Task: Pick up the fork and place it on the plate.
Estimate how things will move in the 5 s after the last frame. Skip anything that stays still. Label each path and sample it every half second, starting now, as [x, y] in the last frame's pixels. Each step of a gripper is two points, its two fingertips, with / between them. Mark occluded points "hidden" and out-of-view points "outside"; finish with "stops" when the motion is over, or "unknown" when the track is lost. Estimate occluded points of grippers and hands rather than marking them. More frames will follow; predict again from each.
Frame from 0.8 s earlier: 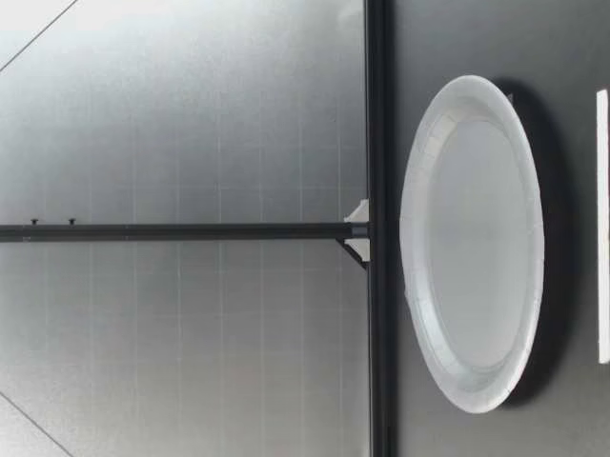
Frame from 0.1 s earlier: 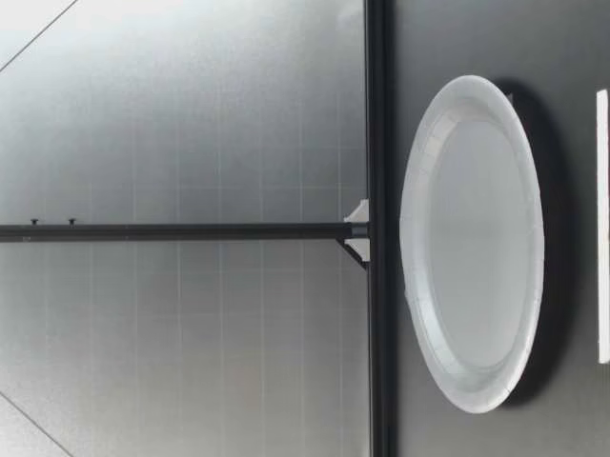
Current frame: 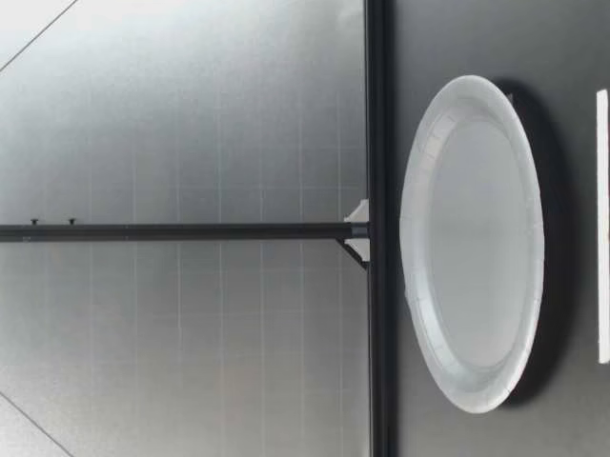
left gripper: outside outside outside outside outside outside outside outside [6, 429]/[14, 429] [18, 416]/[29, 415] [17, 434]/[28, 432]

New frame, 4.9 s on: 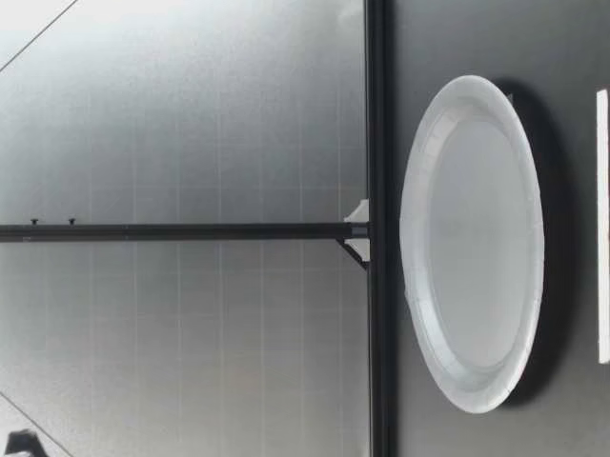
white plastic fork: hidden hidden hidden hidden [14, 443] [323, 423] [460, 429] [499, 422] [506, 425] [513, 424] [519, 422]
right gripper: outside outside outside outside [13, 312]/[54, 320] [60, 171]/[111, 196] [115, 152]/[160, 178] [126, 150]/[173, 178] [137, 157]/[184, 182] [148, 162]/[193, 185] [157, 165]/[199, 188]

